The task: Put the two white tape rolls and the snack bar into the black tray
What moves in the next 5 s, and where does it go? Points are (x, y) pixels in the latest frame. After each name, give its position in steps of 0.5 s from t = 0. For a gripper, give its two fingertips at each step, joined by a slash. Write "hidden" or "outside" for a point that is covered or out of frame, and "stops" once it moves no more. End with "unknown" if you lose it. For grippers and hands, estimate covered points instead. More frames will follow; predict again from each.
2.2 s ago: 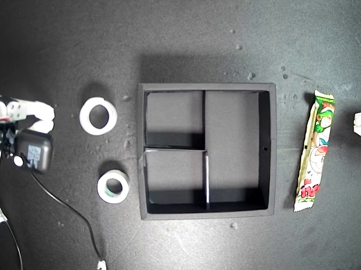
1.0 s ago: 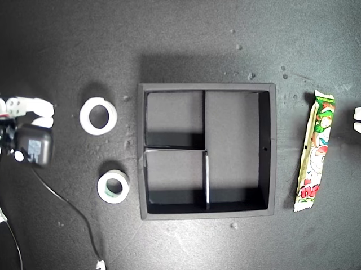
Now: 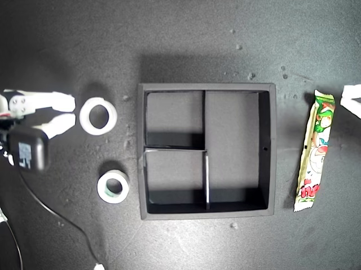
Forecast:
larger white tape roll: (98, 116) (98, 116) (98, 116) (98, 116) (94, 111) (89, 106) (95, 100) (135, 108) (167, 123) (171, 114) (174, 116)
colorful wrapped snack bar: (315, 151) (315, 151) (315, 151) (315, 151) (315, 151) (316, 151) (319, 153) (295, 169) (250, 179) (236, 176) (229, 165)
robot's left gripper: (75, 117)/(75, 115) (74, 140)/(80, 127) (84, 150)/(91, 136) (93, 137)/(101, 124) (90, 134)/(97, 121) (94, 119)/(95, 118) (85, 117)/(86, 115) (127, 126)/(128, 124) (155, 143)/(156, 142) (153, 147)/(162, 139) (153, 150)/(165, 138)
robot's right gripper: (342, 103)/(342, 102) (347, 113)/(351, 97) (316, 152)/(303, 134) (329, 188)/(315, 175) (338, 178)/(323, 165) (328, 165)/(315, 152) (321, 157)/(316, 154) (336, 184)/(330, 182) (235, 181)/(230, 180) (235, 179)/(225, 176) (264, 178)/(239, 172)

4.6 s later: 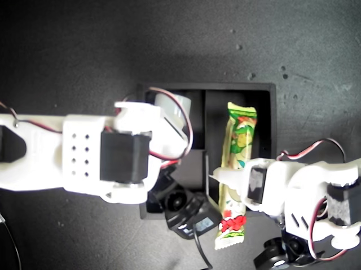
larger white tape roll: (171, 111) (175, 117) (176, 120) stops
smaller white tape roll: (113, 186) (113, 186) (113, 186) (113, 186) (110, 187) (101, 187) (114, 188) (159, 189) (176, 188) (174, 186) (171, 184)
colorful wrapped snack bar: (235, 175) (228, 162) (225, 157) stops
robot's left gripper: (154, 146)/(165, 135) (145, 152)/(158, 139) (92, 211)/(103, 199) (103, 217)/(112, 205) (104, 208)/(112, 195) (107, 196)/(109, 191) (96, 202)/(97, 201) (171, 208)/(172, 206) (161, 191)/(162, 190) (163, 198)/(172, 187) (163, 199)/(175, 184)
robot's right gripper: (239, 180)/(223, 176) (276, 182)/(254, 176) outside outside outside outside (357, 170)/(357, 169) (354, 171)/(354, 171) (351, 172)/(351, 172) stops

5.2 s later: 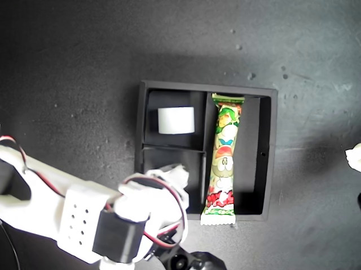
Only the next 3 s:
smaller white tape roll: (173, 179) (182, 173) stops
robot's left gripper: (161, 199)/(171, 186) (68, 143)/(68, 143) (50, 132)/(50, 132) (47, 122)/(47, 122) stops
robot's right gripper: (352, 168)/(352, 167) outside (355, 120)/(355, 119) (359, 120)/(359, 120) (359, 125)/(359, 125) (359, 127)/(359, 127) unknown

